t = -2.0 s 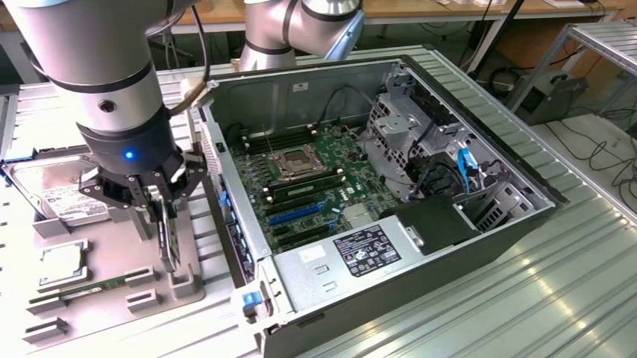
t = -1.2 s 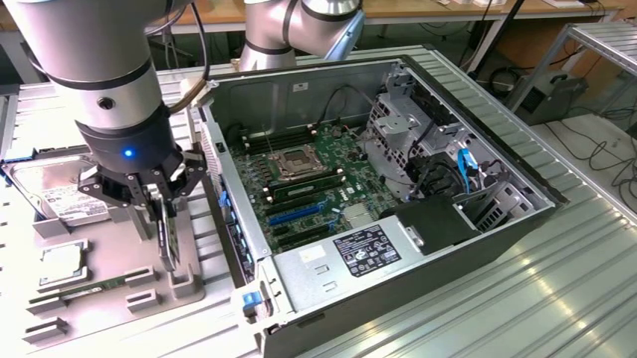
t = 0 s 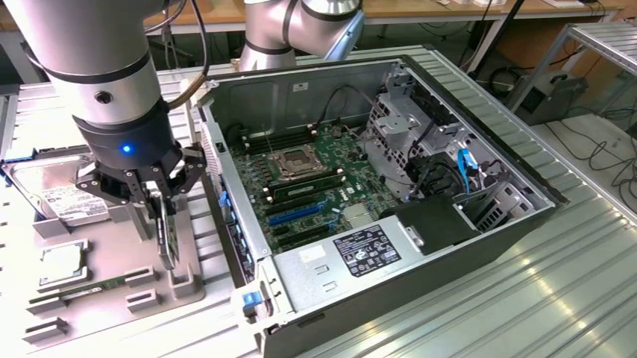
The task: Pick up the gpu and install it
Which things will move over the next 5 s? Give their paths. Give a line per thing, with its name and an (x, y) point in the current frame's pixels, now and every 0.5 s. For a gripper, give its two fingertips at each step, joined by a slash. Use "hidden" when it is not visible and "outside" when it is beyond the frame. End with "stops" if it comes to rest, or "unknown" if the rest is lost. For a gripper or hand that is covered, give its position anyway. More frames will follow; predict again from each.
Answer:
graphics card: (167, 229) (167, 228) (166, 227) (166, 226) (165, 226) (165, 225) (164, 221) (162, 217) (160, 213) (159, 209) (157, 206)
black two-finger gripper: (153, 218)/(170, 215) (153, 217)/(170, 214) (153, 216)/(170, 213) (152, 215)/(169, 212) (152, 215)/(169, 212) (151, 214)/(168, 211) (150, 210)/(167, 207) (148, 206)/(166, 203) (146, 202)/(164, 199) (145, 198)/(163, 195) (143, 195)/(162, 192)

